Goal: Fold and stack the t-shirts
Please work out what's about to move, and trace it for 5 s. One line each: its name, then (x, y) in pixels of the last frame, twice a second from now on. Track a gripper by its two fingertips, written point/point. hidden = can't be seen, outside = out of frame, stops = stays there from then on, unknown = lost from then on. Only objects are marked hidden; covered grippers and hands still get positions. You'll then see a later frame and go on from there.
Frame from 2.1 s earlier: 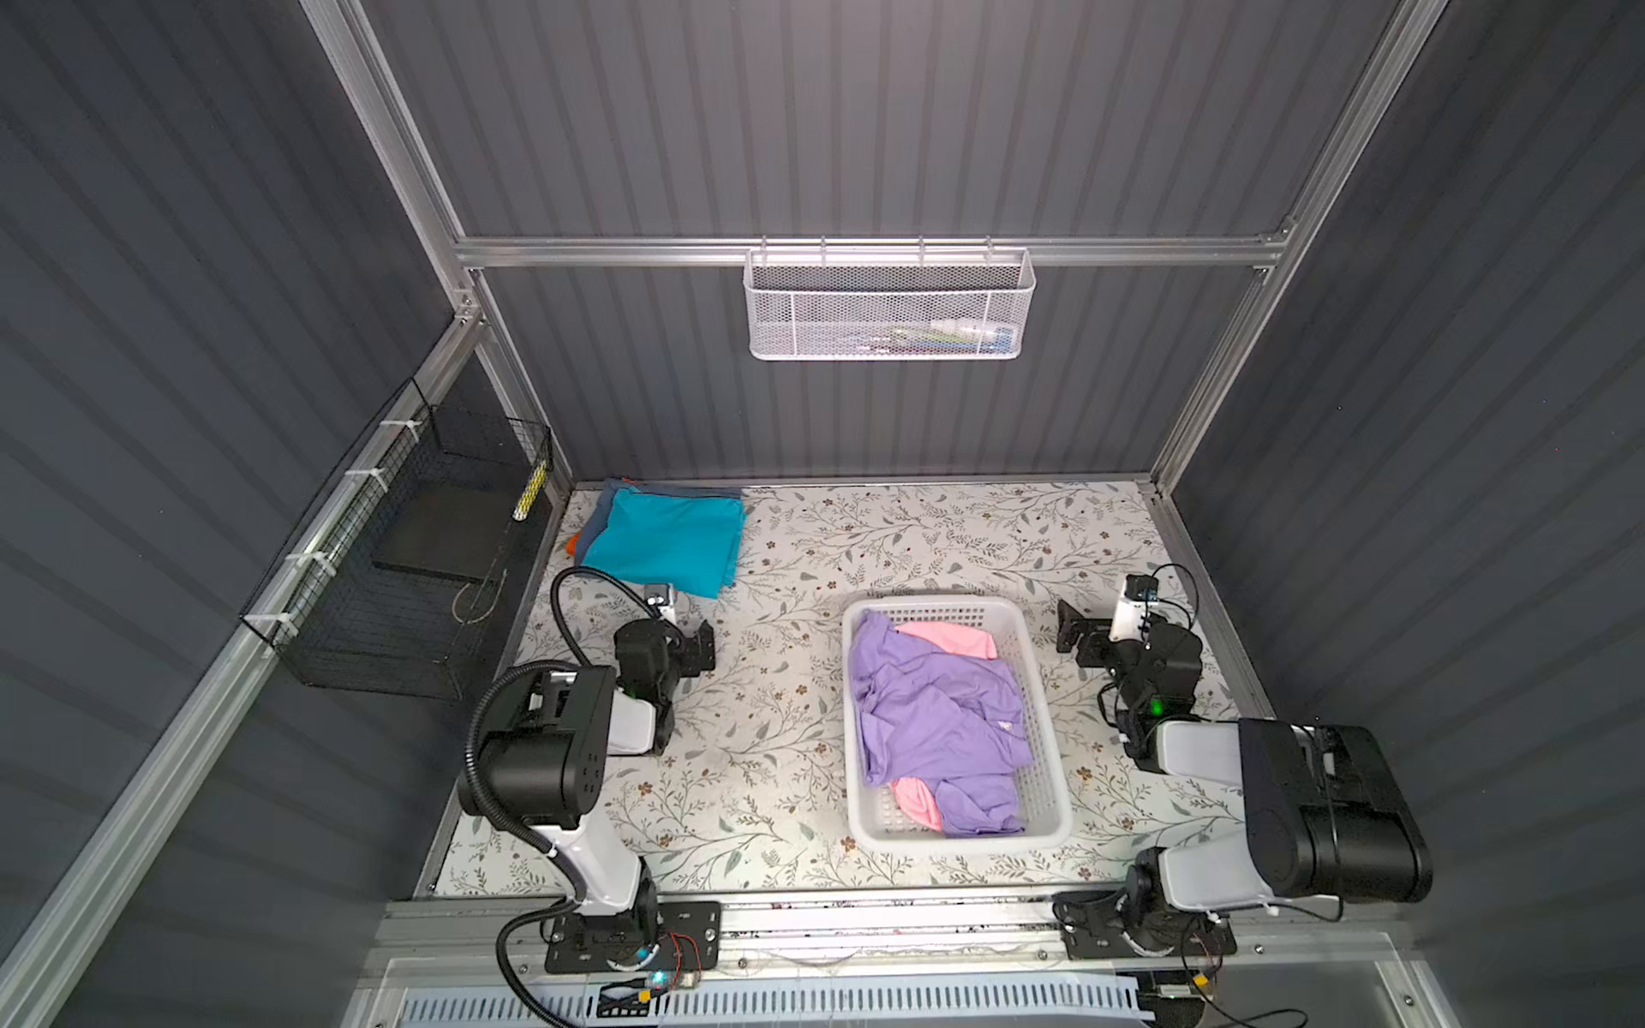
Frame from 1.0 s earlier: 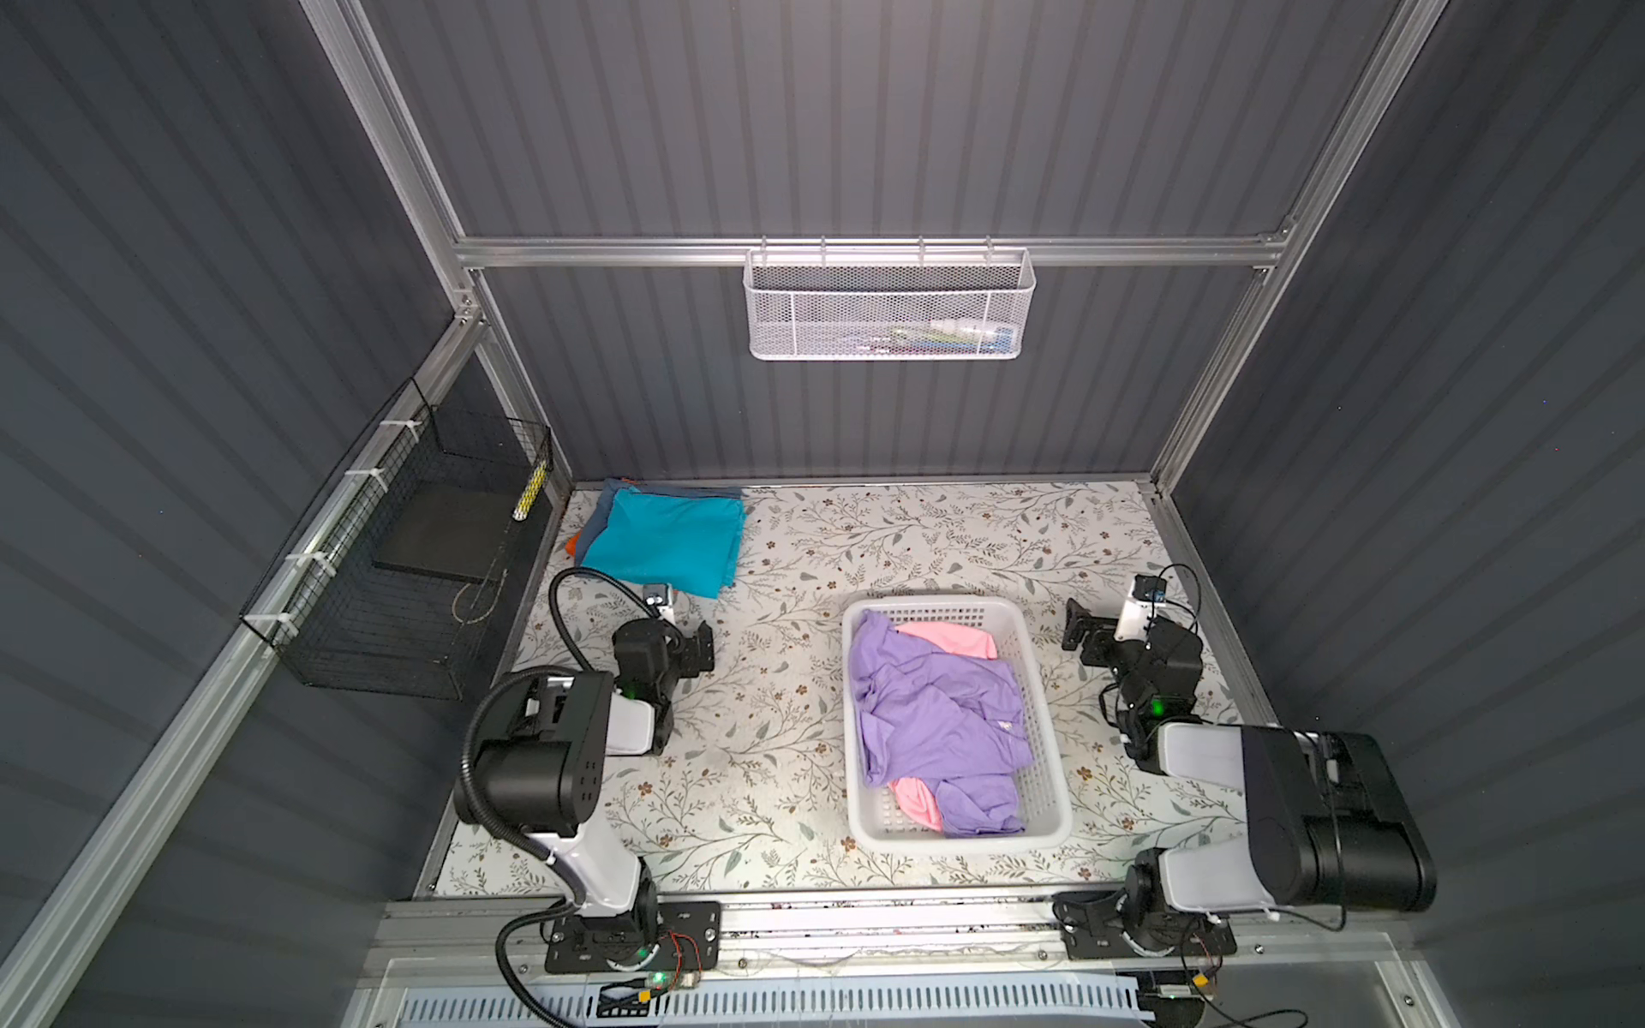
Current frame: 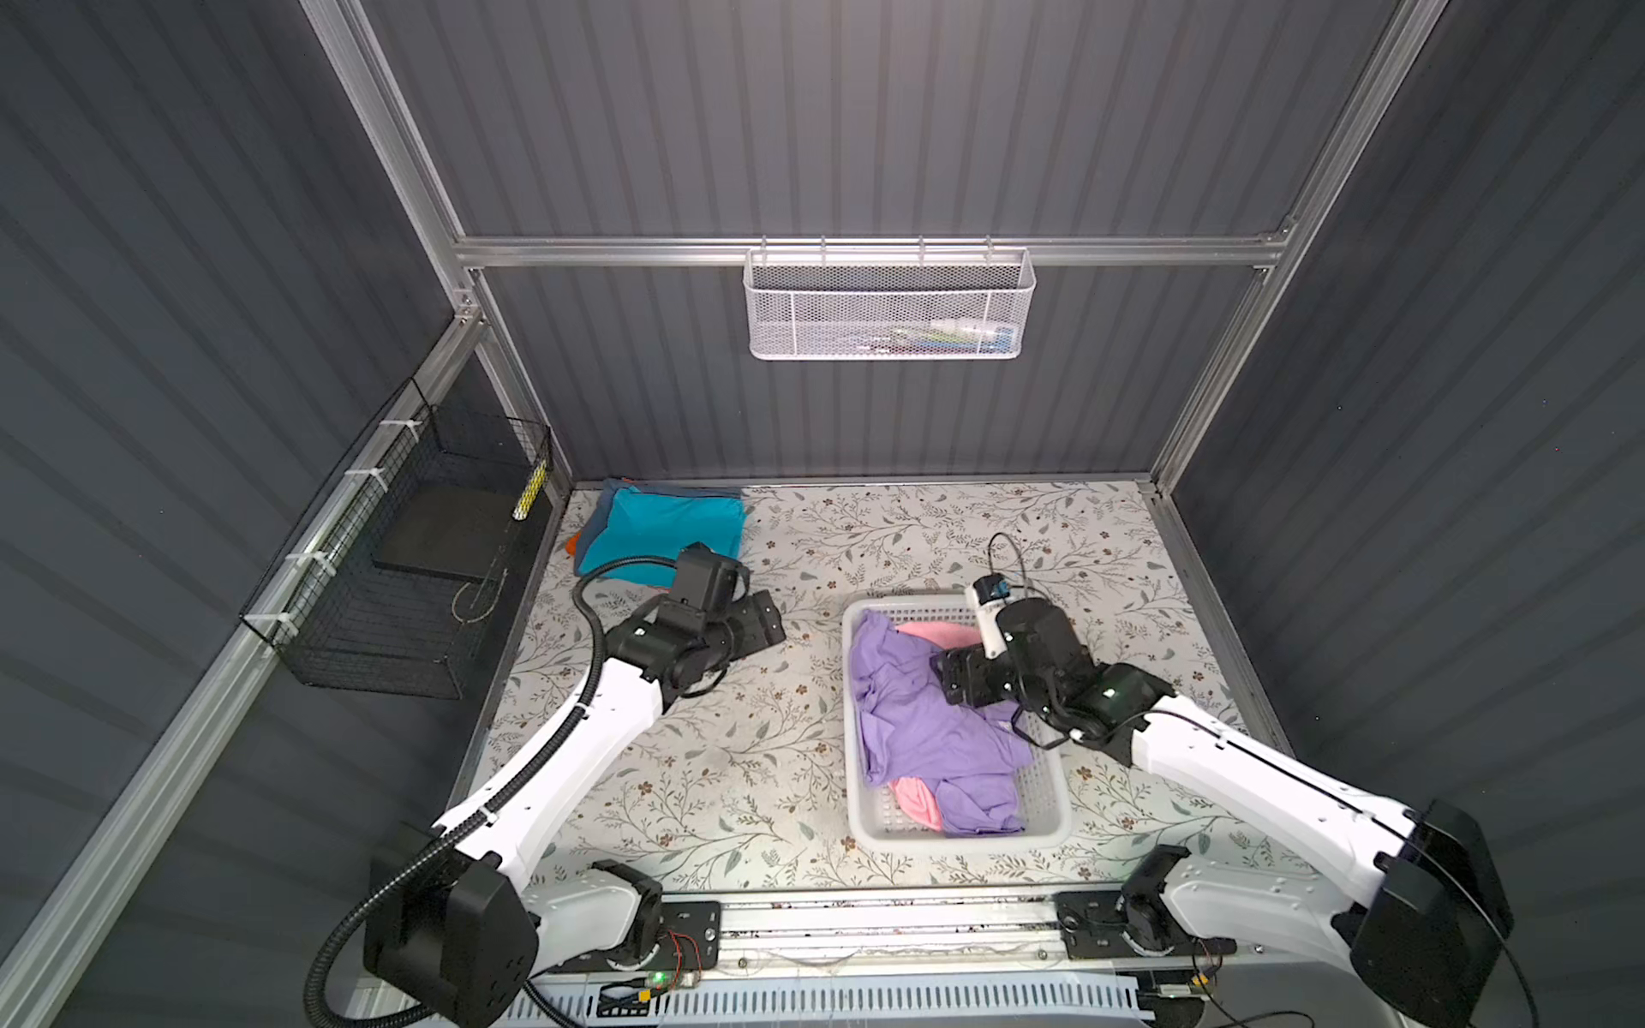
purple printed t-shirt: (941, 720) (941, 720) (995, 589) (988, 502) (916, 528) (880, 633) (859, 682) stops
white plastic laundry basket: (954, 722) (956, 722) (1017, 695) (1074, 663) (1074, 663) (1074, 663) (1081, 655) (1104, 618) (1135, 547) (1144, 514) (1143, 509)
pink t-shirt: (936, 720) (928, 717) (983, 702) (1045, 666) (1046, 660) (1046, 660) (1052, 655) (1075, 622) (1110, 554) (1115, 518) (1112, 510)
robot's left gripper: (726, 637)/(779, 616) (846, 707)/(856, 705) (923, 688)/(930, 686) (965, 644)/(994, 636) (768, 596)/(817, 573) (756, 653)/(813, 633) (778, 662)/(837, 647) (774, 656)/(837, 641) (780, 667)/(842, 655) (800, 662)/(860, 651) (811, 661)/(871, 650)
robot's right gripper: (932, 662)/(983, 649) (931, 689)/(932, 688) (1009, 484)/(1011, 484) (1044, 381)/(1045, 381) (872, 423)/(873, 423) (896, 598)/(938, 593) (957, 671)/(1006, 667) (1014, 639)/(1022, 637) (1054, 565)/(1060, 563) (1059, 526)/(1065, 523) (1056, 523)/(1079, 516)

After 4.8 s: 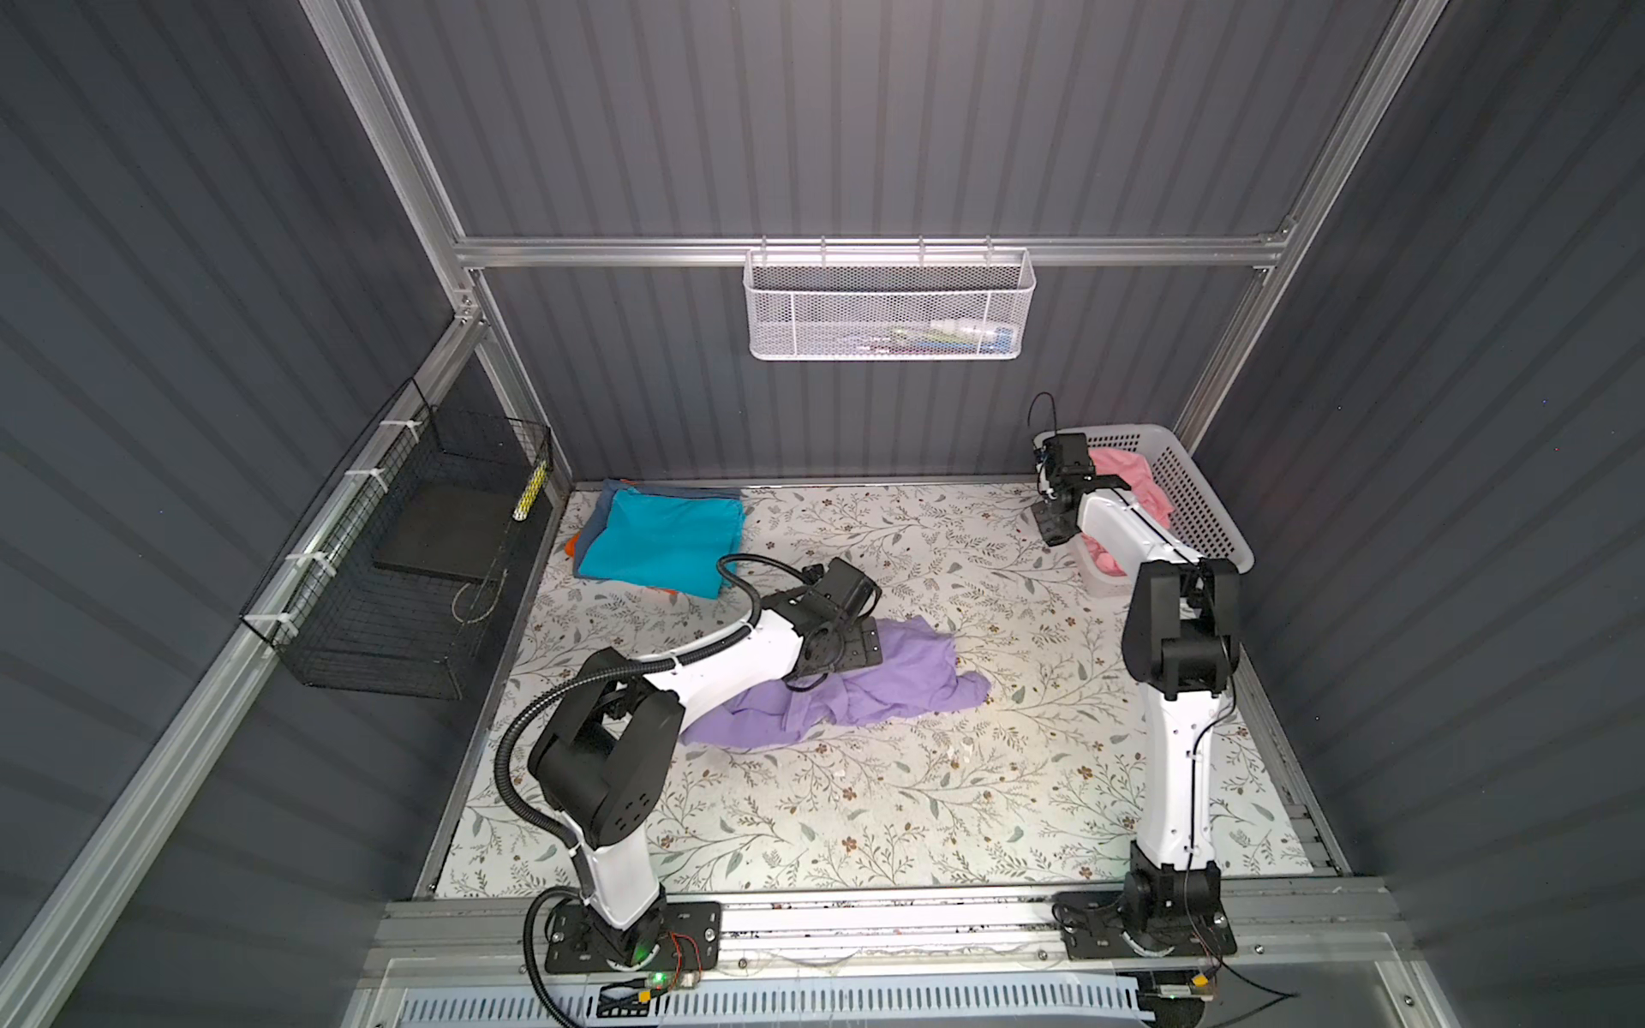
purple printed t-shirt: (853, 684) (853, 684) (853, 684) (857, 666) (862, 645) (866, 625) (914, 551) (1026, 512) (1100, 540) (942, 654) (894, 684)
robot's left gripper: (809, 660)/(869, 649) (808, 659)/(870, 650) (800, 689)/(864, 694) (872, 635)/(874, 636) (881, 461)/(883, 461) (864, 494)/(867, 494) (775, 484)/(778, 484) (839, 446)/(841, 446) (943, 533)/(945, 533) (802, 732)/(804, 731) (713, 720)/(762, 689)
robot's right gripper: (1061, 520)/(1070, 517) (1059, 493)/(1104, 487) (980, 605)/(1021, 597) (1009, 637)/(1037, 634) (965, 642)/(1009, 631) (909, 599)/(940, 593) (1097, 369)/(1098, 369) (1184, 377)/(1185, 378) (1180, 265)/(1181, 265) (788, 521)/(797, 517) (887, 544)/(928, 536)

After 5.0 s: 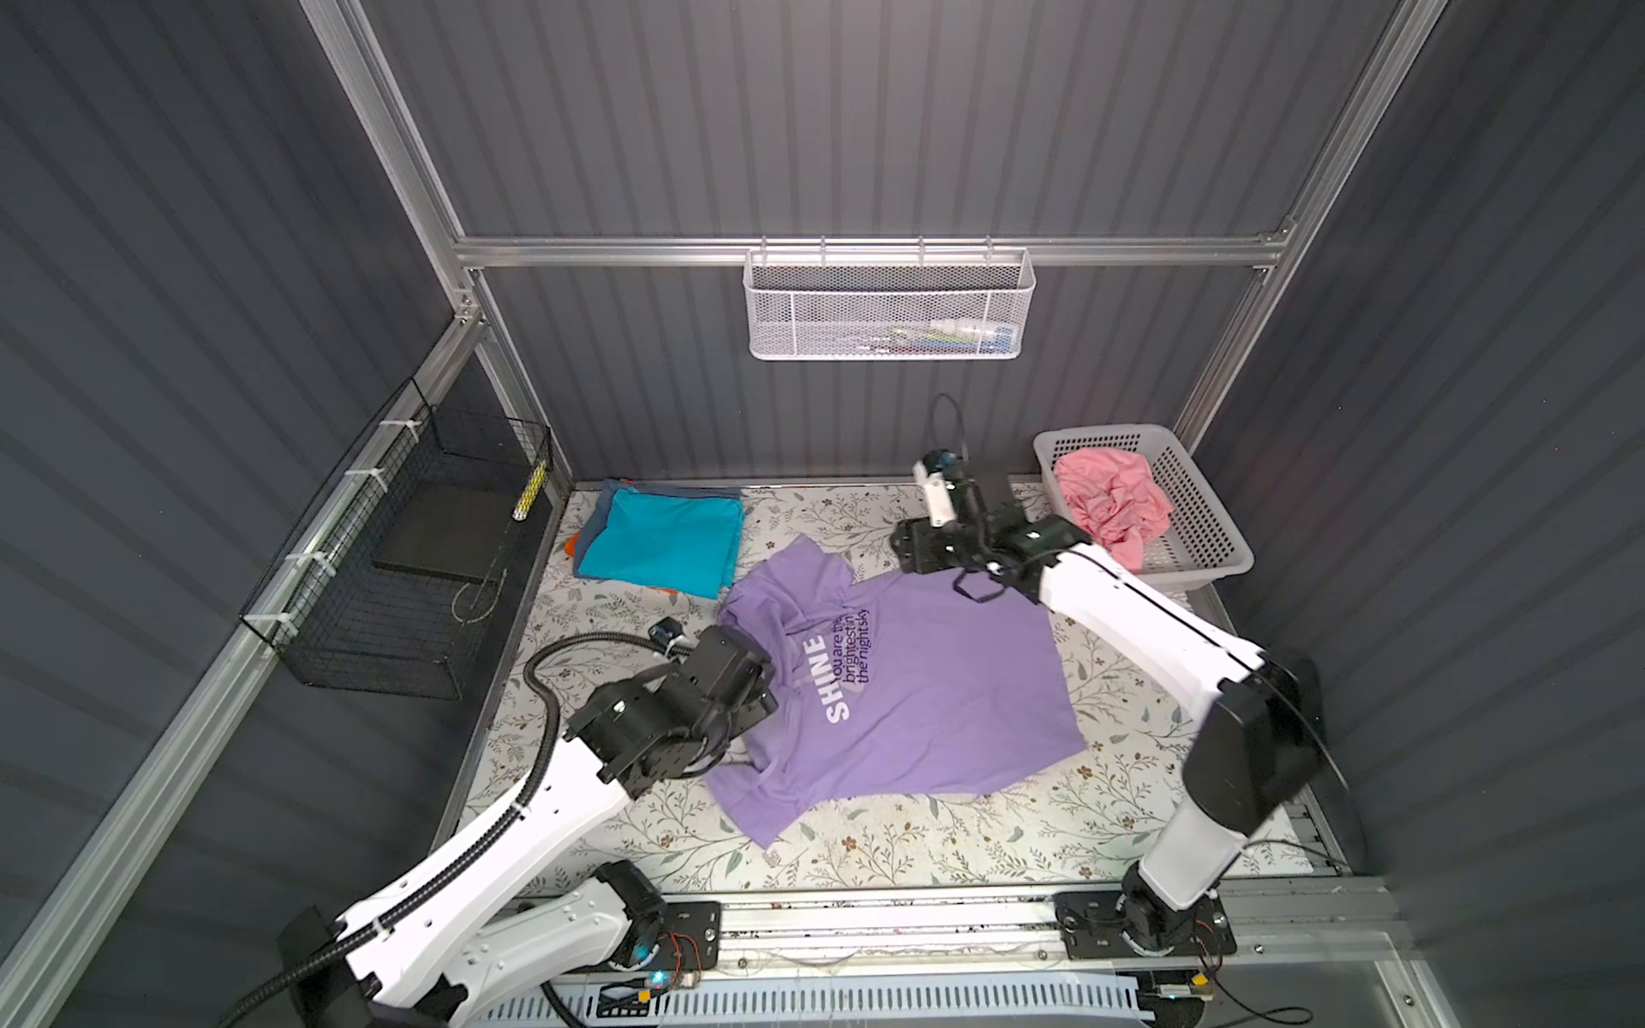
purple printed t-shirt: (894, 684) (894, 686) (894, 684) (888, 675) (887, 671) stops
robot's left gripper: (713, 720)/(762, 689) (801, 608)/(851, 597) (819, 585)/(843, 582) (803, 550)/(804, 550) (757, 520)/(800, 492) (799, 588)/(849, 572) (763, 656)/(816, 640) (761, 654)/(811, 640) (763, 659)/(804, 648) stops
robot's right gripper: (888, 544)/(928, 536) (994, 667)/(1026, 665) (1015, 708)/(1048, 711) (1033, 735)/(1065, 744) (1036, 743)/(1078, 761) (1042, 754)/(1078, 771) (1028, 680)/(1028, 680) (996, 630)/(1032, 639) (1012, 676)/(1034, 681) (1009, 660)/(1009, 660) (1064, 720)/(1064, 720)

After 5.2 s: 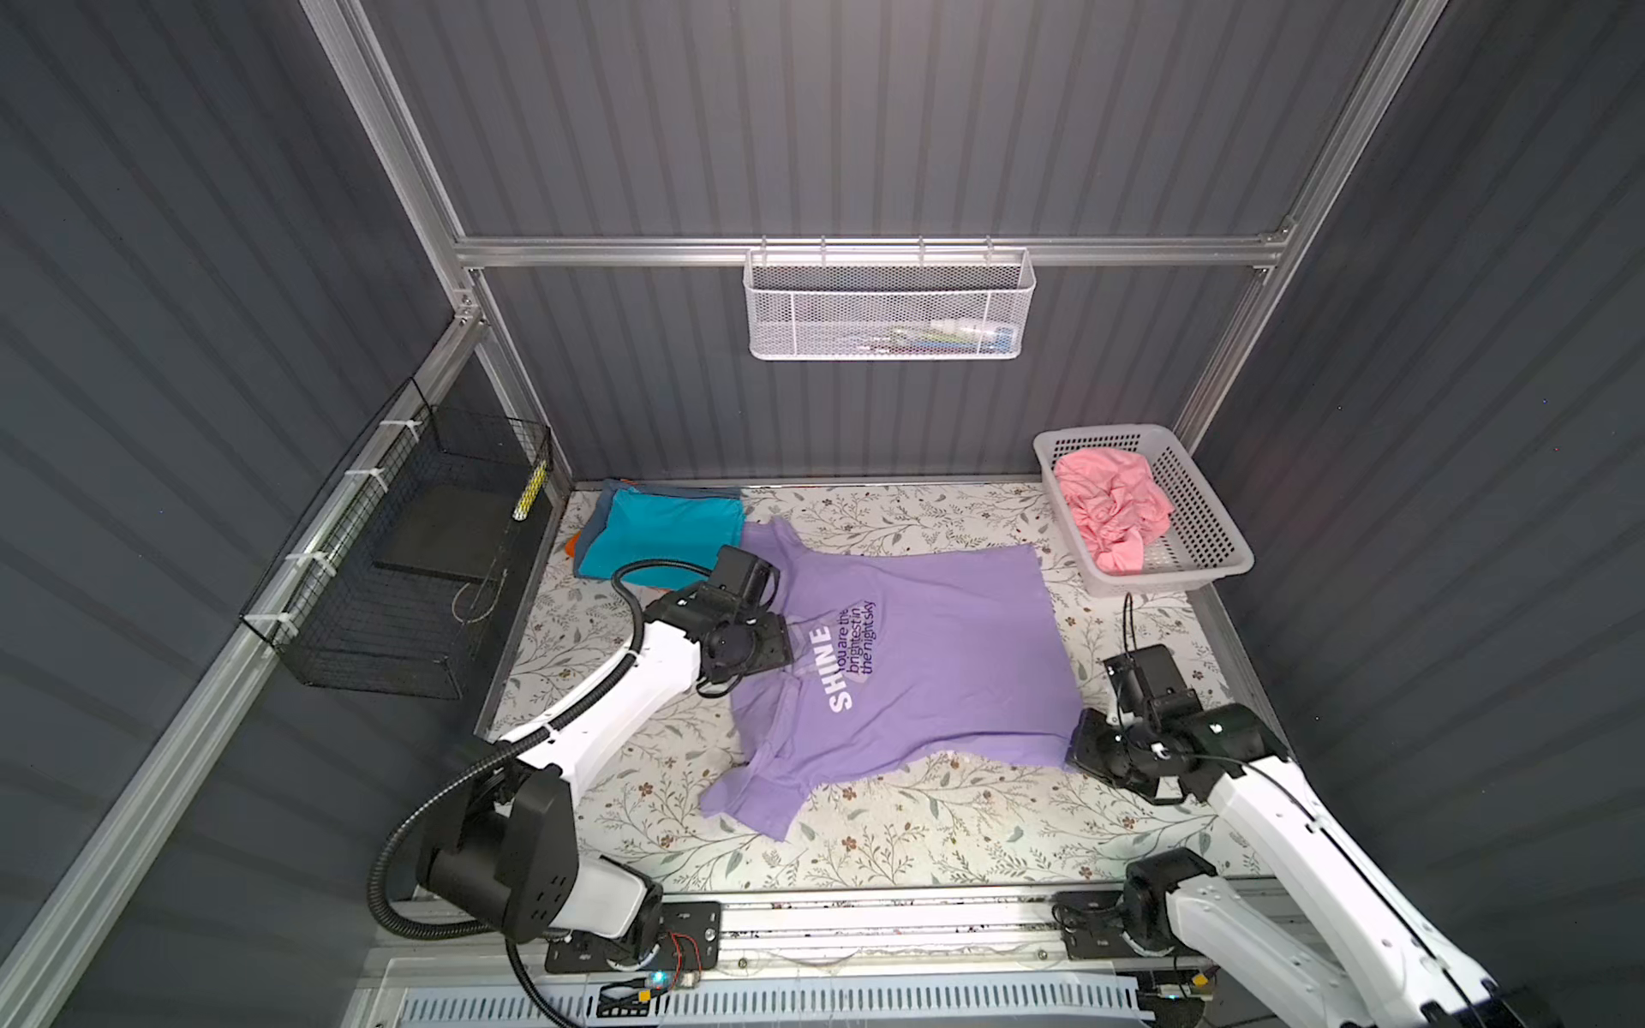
robot's left gripper: (744, 662)/(787, 650) (726, 673)/(772, 660) (746, 698)/(783, 685) (757, 720)/(790, 707) (766, 704)/(802, 698) (755, 716)/(755, 716) (719, 729)/(754, 721) (760, 747)/(761, 747) (695, 780)/(695, 780) (666, 770)/(704, 745) (723, 693)/(762, 680)
robot's right gripper: (1075, 758)/(1076, 758) (1068, 758)/(1088, 771) (997, 705)/(1003, 706) (972, 697)/(978, 697) (971, 696)/(979, 697) (967, 692)/(976, 693) (967, 692)/(975, 693) (966, 691)/(975, 692) (966, 691)/(975, 692) (987, 694)/(996, 697) (1000, 703)/(1010, 707)

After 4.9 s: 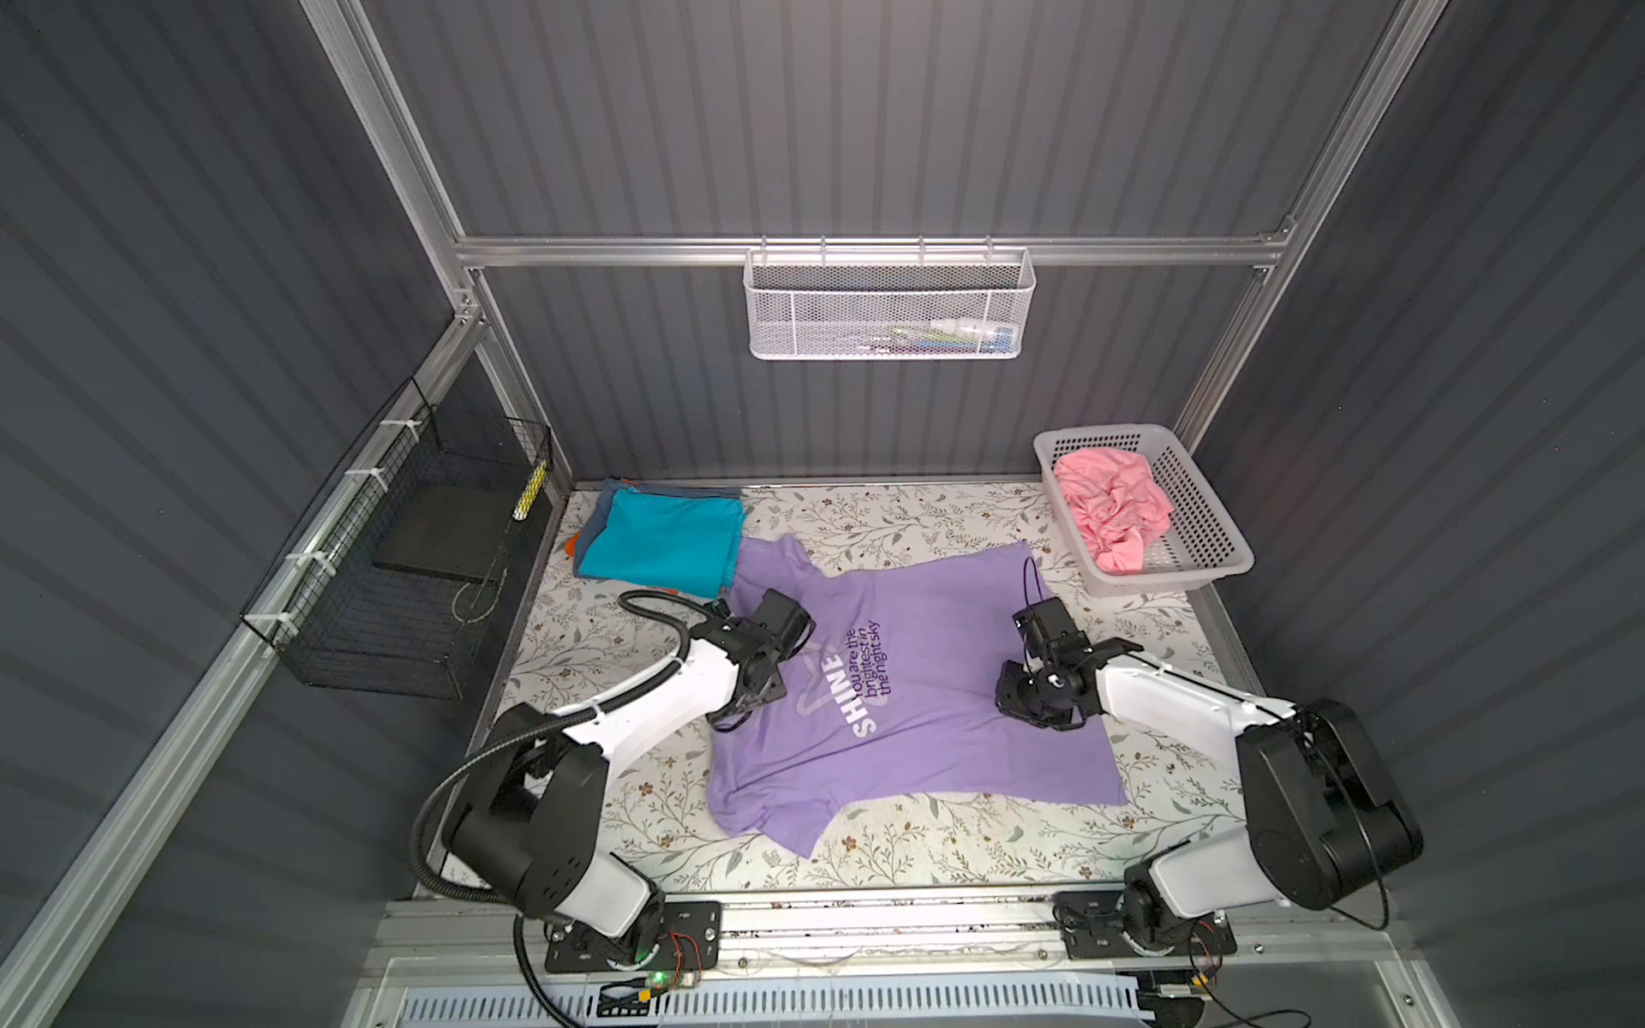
robot's left gripper: (716, 699)/(756, 684) (735, 678)/(736, 678) (683, 671)/(684, 670) (689, 647)/(717, 632) (722, 645)/(747, 635) (718, 626)/(719, 626) (686, 620)/(686, 620) (670, 615)/(686, 607) (661, 749)/(700, 730) (691, 743)/(692, 742) (654, 787)/(684, 769)

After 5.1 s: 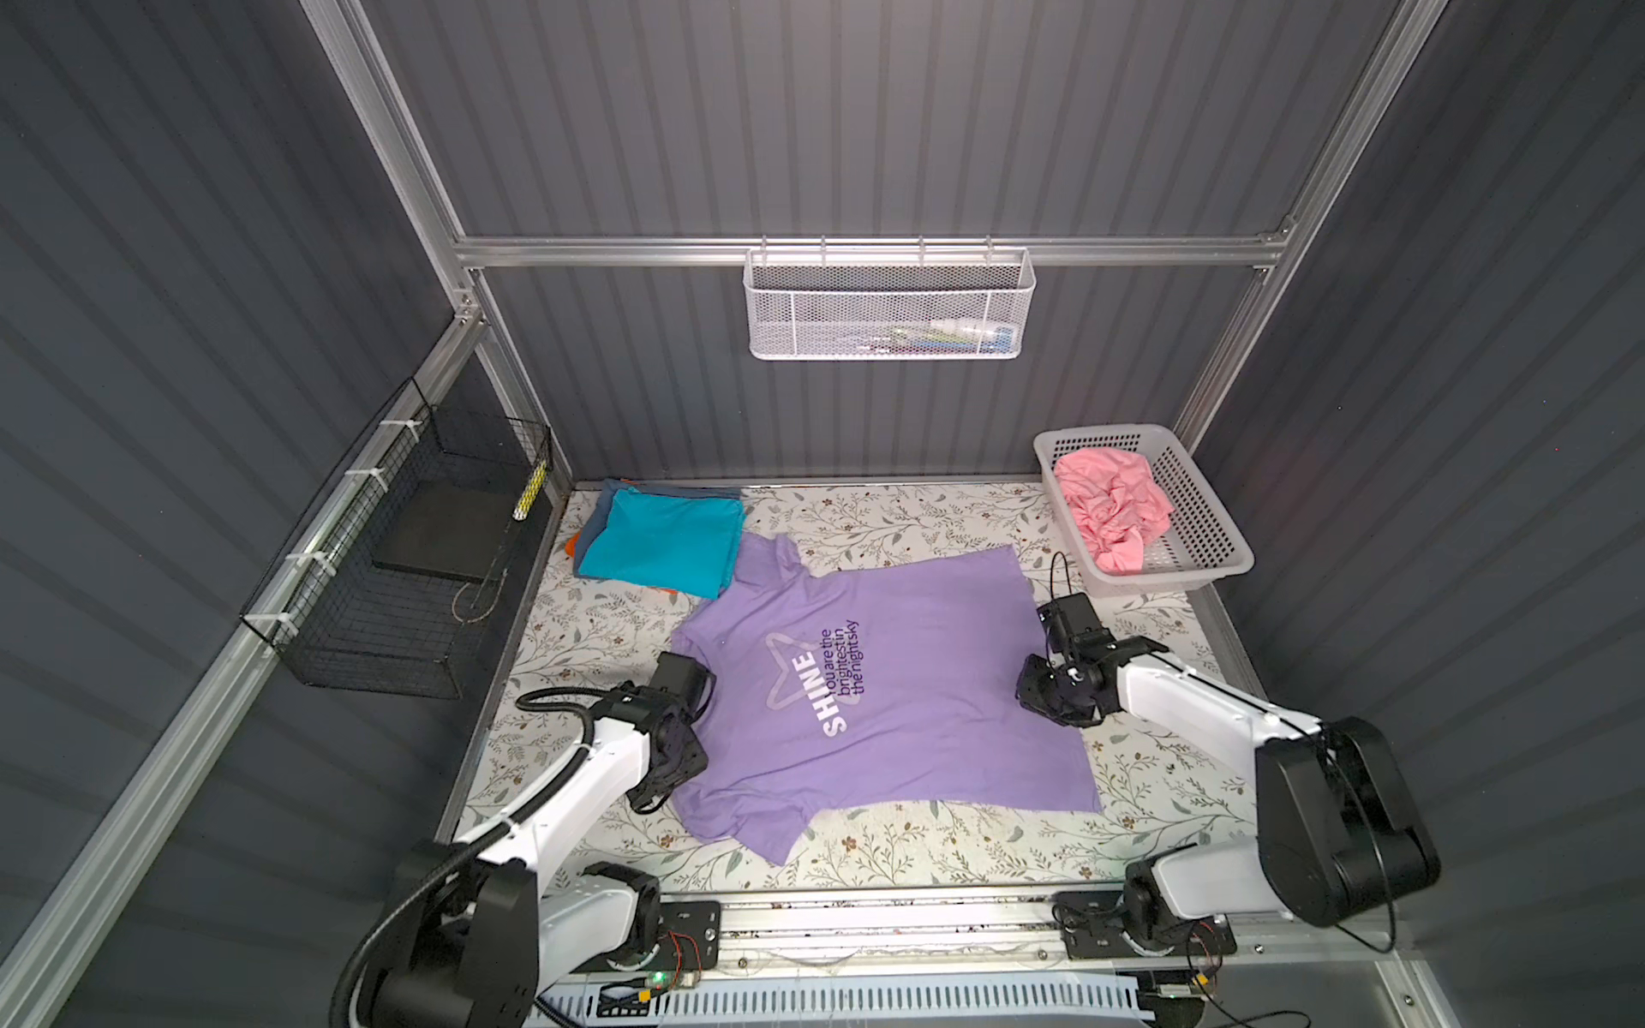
robot's left gripper: (649, 787)/(682, 767) (663, 768)/(691, 752) (694, 738)/(710, 726) (715, 698)/(727, 688) stops
robot's right gripper: (1022, 699)/(1035, 705) (871, 782)/(879, 773) (765, 867)/(773, 838) (740, 860)/(746, 830) (741, 827)/(749, 794) (761, 821)/(761, 821) (808, 840)/(808, 839) (826, 859)/(833, 831) (757, 851)/(766, 808) (777, 835)/(777, 834) (816, 870)/(824, 835)

